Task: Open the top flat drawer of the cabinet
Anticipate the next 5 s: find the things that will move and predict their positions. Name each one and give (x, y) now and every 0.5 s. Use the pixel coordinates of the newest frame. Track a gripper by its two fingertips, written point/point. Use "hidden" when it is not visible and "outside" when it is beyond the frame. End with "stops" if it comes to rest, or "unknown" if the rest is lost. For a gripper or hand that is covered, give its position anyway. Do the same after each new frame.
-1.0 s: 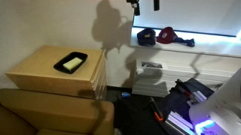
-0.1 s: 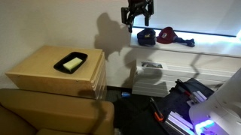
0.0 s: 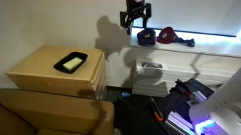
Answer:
gripper: (143, 28)/(129, 33) (134, 44)/(120, 48) (130, 52)/(117, 55) (119, 63)/(108, 62) (117, 66)/(106, 65) (110, 72)/(99, 70) (108, 74)/(97, 71) (108, 73)/(97, 71) (108, 73)/(97, 71) (110, 71)/(100, 68) (108, 70)/(98, 66)

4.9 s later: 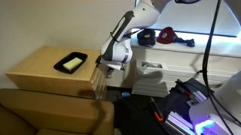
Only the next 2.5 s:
flat wooden drawer: (79, 68) (79, 68) (79, 68) (82, 69) (101, 70) (114, 70)
gripper: (107, 70)/(98, 66) (108, 71)/(98, 66) (107, 71)/(98, 67) (110, 70)/(100, 67) (127, 69)/(117, 68) (150, 68)/(139, 69)

